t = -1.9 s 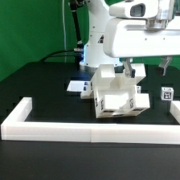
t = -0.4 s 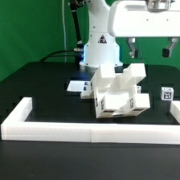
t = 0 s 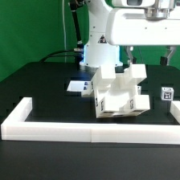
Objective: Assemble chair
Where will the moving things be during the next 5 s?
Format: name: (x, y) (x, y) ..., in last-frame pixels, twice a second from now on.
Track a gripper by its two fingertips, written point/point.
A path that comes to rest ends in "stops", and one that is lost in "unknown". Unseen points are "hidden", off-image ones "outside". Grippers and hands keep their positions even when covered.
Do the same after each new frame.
white chair assembly: (116, 92) (120, 95) (124, 97) stops
gripper: (135, 66)/(161, 66) (138, 74)/(165, 74) (142, 82)/(169, 82) (148, 72)/(175, 72) (151, 66)/(178, 66) (149, 68)/(176, 68) (159, 77)/outside (160, 81)/outside (160, 90)/outside (158, 93)/outside (157, 95)/(178, 95)

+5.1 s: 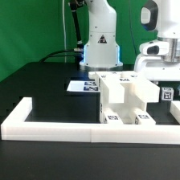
white cube nut with markers: (167, 94) (168, 91) (169, 79) (169, 71) (163, 62) (156, 60) (146, 57) (143, 59) (140, 62) (141, 67) (141, 69)
gripper: (157, 95)/(178, 95) (163, 95)/(173, 95) (164, 81)/(174, 81) (164, 72)/(174, 72) (156, 62)/(166, 62) (153, 65)/(164, 64) (139, 59)/(150, 59) (135, 61)/(145, 60) (133, 67)/(143, 66) (134, 70)/(144, 69) (133, 71)/(144, 70)

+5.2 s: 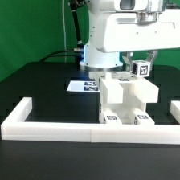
gripper: (133, 71)/(144, 70) (133, 71)/(144, 70) (133, 71)/(144, 70) (133, 71)/(145, 71) (134, 71)/(147, 71) (136, 70)/(148, 72) (139, 70)/(149, 72) (134, 69)/(160, 72) (130, 70)/(161, 71) (129, 71)/(158, 70) (130, 72)/(155, 70)

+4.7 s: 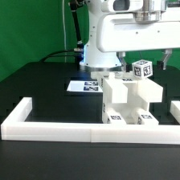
gripper: (129, 72)/(156, 69) (134, 72)/(151, 70) (136, 71)/(148, 70) (136, 71)/(150, 71) (137, 71)/(150, 71) (139, 70)/(150, 72) (142, 70)/(151, 72) (140, 69)/(155, 73) (138, 69)/(166, 71) (134, 69)/(164, 68) (133, 70)/(161, 68)

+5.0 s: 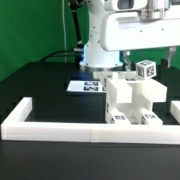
white chair assembly: (130, 97) (130, 97) (130, 97) (131, 97) (133, 97) (136, 97) stops
white cube nut with markers: (146, 69) (148, 69) (148, 69) (147, 69) (148, 69) (151, 70) (153, 70) stops
gripper: (133, 70)/(161, 68) (141, 69)/(153, 68) (141, 69)/(154, 68) (141, 69)/(154, 69) (144, 68)/(155, 70) (149, 68)/(156, 70) (145, 67)/(165, 70) (142, 68)/(171, 69) (140, 70)/(170, 68) (142, 70)/(166, 68) (147, 70)/(160, 69)

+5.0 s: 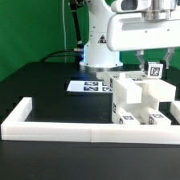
white chair assembly: (137, 97) (138, 97) (139, 97) (141, 97) (142, 97) stops
white cube nut with markers: (154, 70) (154, 70) (155, 70) (155, 70) (157, 70) stops
gripper: (147, 70)/(160, 69) (147, 69)/(161, 69) (148, 69)/(161, 69) (150, 68)/(161, 70) (154, 68)/(162, 70) (154, 68)/(164, 71) (152, 67)/(178, 69) (148, 69)/(178, 70) (143, 70)/(172, 69) (151, 70)/(163, 69) (151, 70)/(164, 70)

